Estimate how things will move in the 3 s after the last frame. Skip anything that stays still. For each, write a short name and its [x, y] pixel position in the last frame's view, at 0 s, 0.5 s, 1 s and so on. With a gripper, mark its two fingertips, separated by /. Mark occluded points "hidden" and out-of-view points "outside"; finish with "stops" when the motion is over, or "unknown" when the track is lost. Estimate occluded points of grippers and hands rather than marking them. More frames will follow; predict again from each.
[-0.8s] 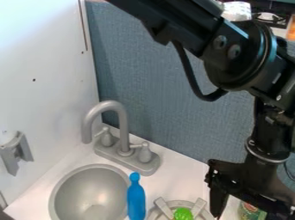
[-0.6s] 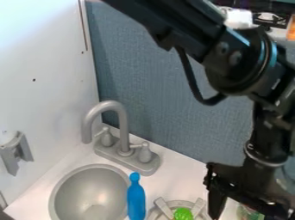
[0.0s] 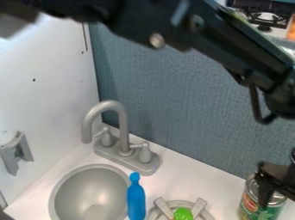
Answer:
green labeled tin can: [261, 202] [261, 202] [261, 202] [255, 200] [237, 190] [226, 181] [215, 173]
black robot gripper: [263, 208]/[293, 218] [280, 216]/[293, 218] [290, 218]/[293, 218] [281, 218]/[293, 218] [248, 210]/[283, 214] [221, 193]/[254, 199] [193, 175]/[225, 184]

